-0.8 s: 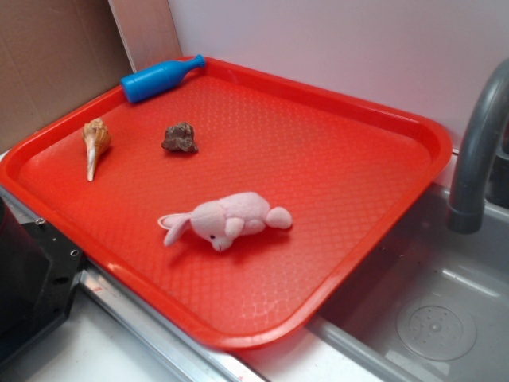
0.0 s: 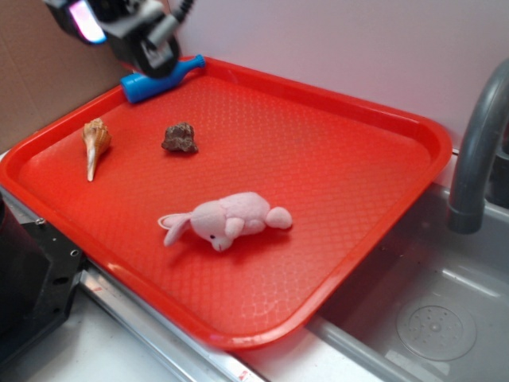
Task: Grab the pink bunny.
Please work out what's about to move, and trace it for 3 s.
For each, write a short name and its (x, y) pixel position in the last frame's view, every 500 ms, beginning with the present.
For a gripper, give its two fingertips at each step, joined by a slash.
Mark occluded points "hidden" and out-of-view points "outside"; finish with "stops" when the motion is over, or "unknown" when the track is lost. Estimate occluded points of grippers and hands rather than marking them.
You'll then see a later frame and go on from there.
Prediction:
pink plush bunny: (227, 219) (227, 219) (227, 219) (227, 219) (229, 219) (235, 215) (177, 169)
robot's right gripper: (101, 38)/(144, 62) (122, 68)/(170, 97) (188, 135)/(208, 178) (225, 207)/(225, 257) (219, 204)/(224, 253) (240, 223)/(249, 268) (187, 182)/(200, 214)

